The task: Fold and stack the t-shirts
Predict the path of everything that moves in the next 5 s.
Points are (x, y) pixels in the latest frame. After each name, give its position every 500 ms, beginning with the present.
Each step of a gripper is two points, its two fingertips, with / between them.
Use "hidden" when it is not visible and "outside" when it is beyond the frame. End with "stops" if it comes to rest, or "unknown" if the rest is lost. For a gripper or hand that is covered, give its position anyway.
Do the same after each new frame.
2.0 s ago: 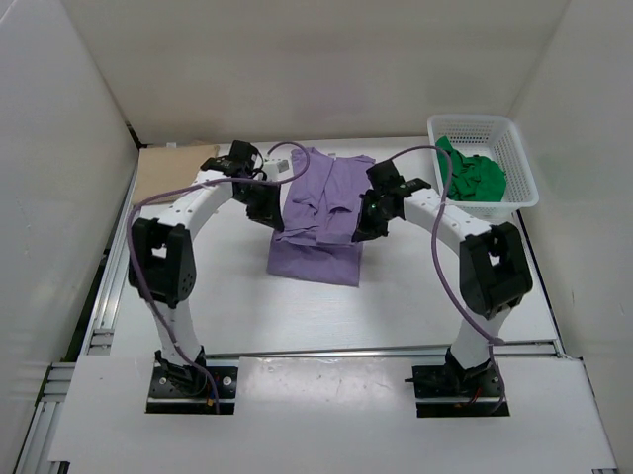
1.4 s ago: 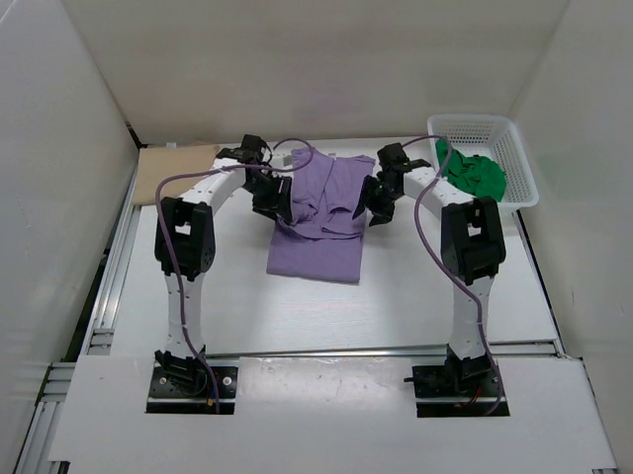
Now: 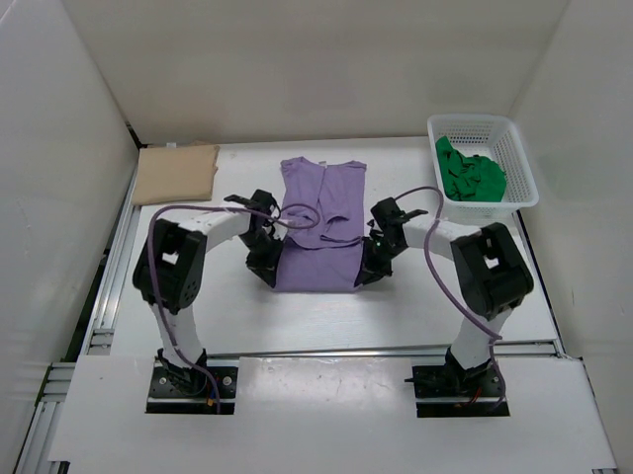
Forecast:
purple t-shirt: (320, 226) (325, 263) (325, 263) (325, 263) (325, 263) (326, 263) (326, 263) (326, 263) (329, 263) (328, 259) (327, 252)
robot's left gripper: (274, 285)/(274, 285) (251, 286)/(276, 304) (305, 274)/(324, 299) (303, 257)/(323, 279) (290, 216)/(314, 232) (245, 230)/(275, 245) (258, 310)/(277, 322) (275, 316)/(290, 328) (289, 324)/(297, 331) (289, 336)/(295, 340) (290, 333)/(290, 333)
robot's right gripper: (356, 285)/(356, 285) (372, 325)/(372, 325) (371, 326)/(371, 326) (372, 326)/(372, 326) (372, 327)/(372, 327) (362, 322)/(376, 327) (363, 316)/(381, 322) (365, 321)/(383, 328) (364, 319)/(380, 327) (369, 324)/(377, 327) (376, 324)/(376, 324)

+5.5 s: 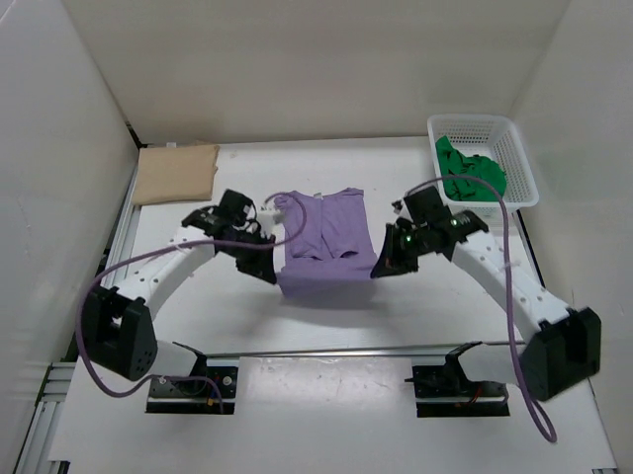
purple t-shirt: (325, 245) (323, 230) (321, 227) (320, 225) (320, 225) (320, 226) (320, 227) (324, 222) (327, 217) stops
robot's left gripper: (275, 282)/(275, 282) (274, 212)/(274, 212) (271, 202)/(271, 202) (251, 187)/(267, 188) (256, 201)/(273, 200) (269, 205)/(277, 205) (277, 205)/(277, 205) (289, 187)/(289, 187) (292, 180)/(292, 180) (269, 183)/(284, 185) (299, 185)/(303, 186)
robot's right gripper: (373, 275)/(373, 275) (361, 204)/(361, 204) (353, 191)/(353, 191) (353, 171)/(364, 182) (343, 175)/(357, 184) (337, 179)/(346, 185) (340, 190)/(340, 190) (349, 177)/(349, 177) (366, 177)/(367, 177) (364, 176)/(374, 182) (359, 195)/(359, 195)

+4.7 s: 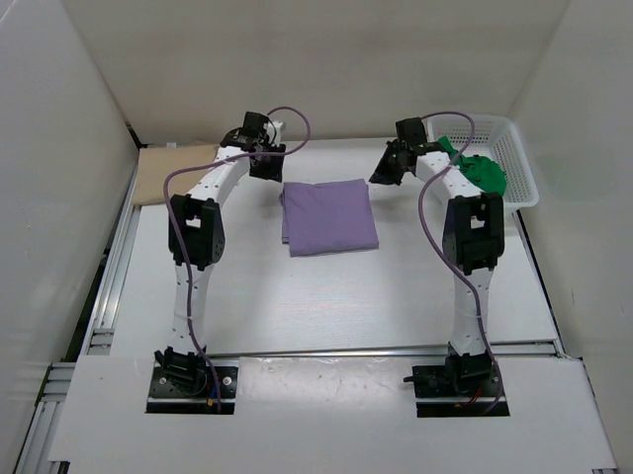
purple t-shirt: (329, 217) (329, 217) (329, 217) (331, 218) (328, 219) (296, 205) (264, 179) (228, 168) (191, 166) (182, 169) (182, 169)
robot's left gripper: (271, 179)/(282, 181) (289, 187)/(295, 189) (267, 191)/(292, 196) (280, 228)/(301, 229) (307, 237)/(307, 237) (266, 206)/(266, 206) (234, 168)/(234, 168) (198, 151)/(199, 151) (153, 157)/(153, 157) (123, 168)/(143, 164) (148, 151)/(183, 147)
robot's right gripper: (370, 180)/(370, 180) (358, 195)/(358, 195) (363, 202)/(369, 206) (367, 237)/(375, 241) (364, 239)/(368, 242) (374, 236)/(378, 239) (381, 236)/(386, 238) (385, 237)/(390, 239) (386, 239)/(391, 242) (388, 235)/(393, 237) (433, 150)/(456, 163)

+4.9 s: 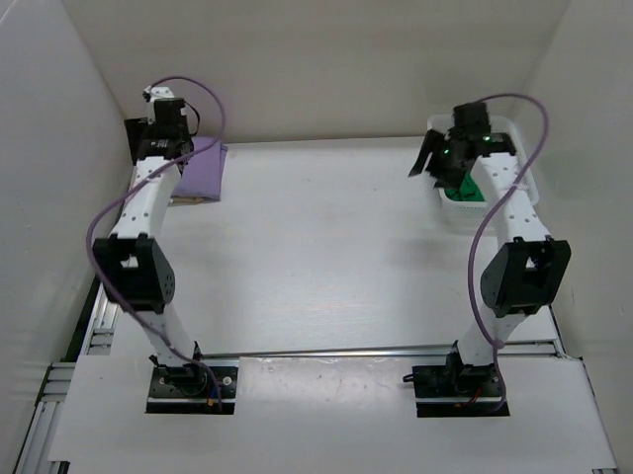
green t-shirt: (470, 175) (470, 175) (461, 163) (453, 115) (440, 133) (371, 265) (351, 301) (343, 296) (306, 272) (297, 251) (297, 251)
robot's left gripper: (136, 155)/(169, 150) (161, 207)/(195, 205) (134, 224)/(170, 217) (118, 227)/(156, 217) (116, 235)/(156, 224) (136, 225)/(172, 216) (215, 264)/(246, 274) (274, 297)/(288, 311) (233, 213)/(256, 220) (221, 275)/(248, 285) (210, 286)/(234, 289)
robot's right gripper: (411, 175)/(434, 185) (466, 160)/(479, 185) (457, 167)/(457, 167) (464, 106)/(464, 106) (507, 24)/(507, 24) (321, 161)/(352, 169) (374, 268)/(406, 274) (391, 298)/(397, 299) (312, 305)/(332, 296) (353, 258)/(375, 263) (382, 246)/(402, 257)

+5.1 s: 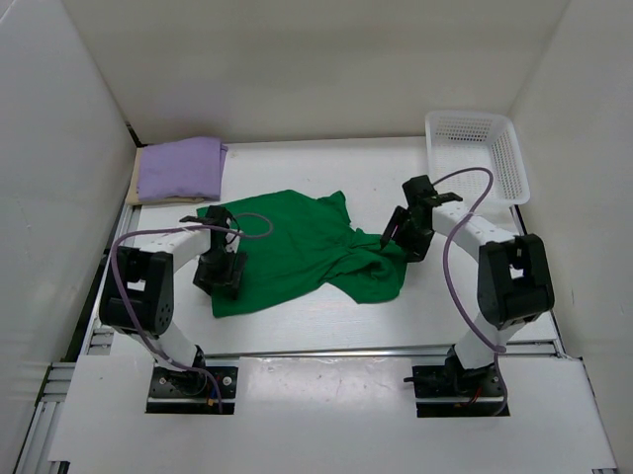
green t-shirt: (297, 251) (293, 252) (289, 251) (279, 253) (275, 164) (301, 212) (300, 228) (300, 229) (298, 230) (293, 231) (289, 232)
robot's left gripper: (212, 293)/(235, 296) (210, 294)/(210, 294) (202, 252)/(202, 252) (185, 261)/(185, 261) (156, 120)/(156, 120) (189, 262)/(209, 262) (185, 288)/(208, 286) (194, 312)/(220, 312) (205, 316)/(215, 316) (185, 307)/(194, 307) (174, 316)/(204, 310)
robot's right gripper: (382, 249)/(403, 260) (393, 277)/(393, 277) (378, 240)/(395, 248) (379, 270)/(379, 270) (416, 116)/(416, 116) (401, 270)/(410, 275) (409, 281)/(422, 290) (411, 273)/(426, 287) (408, 275)/(408, 275) (395, 279)/(395, 279) (385, 296)/(385, 296)

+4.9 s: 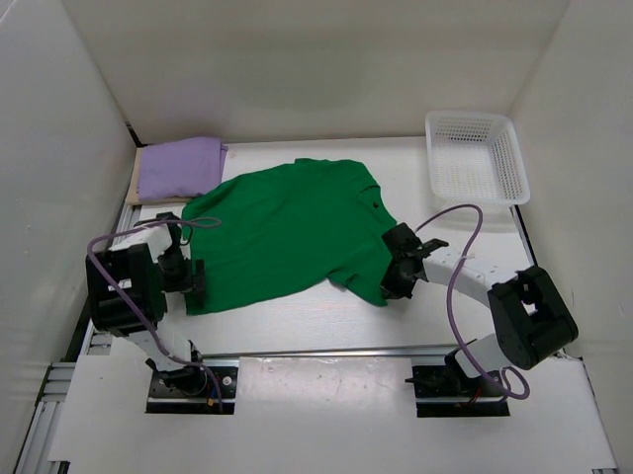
green t-shirt: (289, 232) (288, 233) (287, 233) (298, 197) (314, 186) (331, 190) (319, 255) (319, 244) (316, 236) stops
robot's left gripper: (168, 310)/(199, 305) (163, 290)/(194, 280) (182, 317)/(207, 311) (195, 249)/(195, 249) (191, 76)/(191, 76) (219, 216)/(219, 216) (206, 313)/(206, 313) (204, 285)/(204, 285) (207, 261)/(207, 261) (204, 260)/(208, 260) (159, 226)/(174, 222)
robot's right gripper: (385, 296)/(385, 296) (387, 296)/(387, 296) (389, 295)/(389, 295) (404, 233)/(404, 233) (484, 62)/(484, 62) (436, 231)/(436, 231) (417, 316)/(417, 316) (414, 267)/(414, 267) (408, 223)/(408, 223) (403, 209)/(403, 209) (403, 211)/(403, 211)

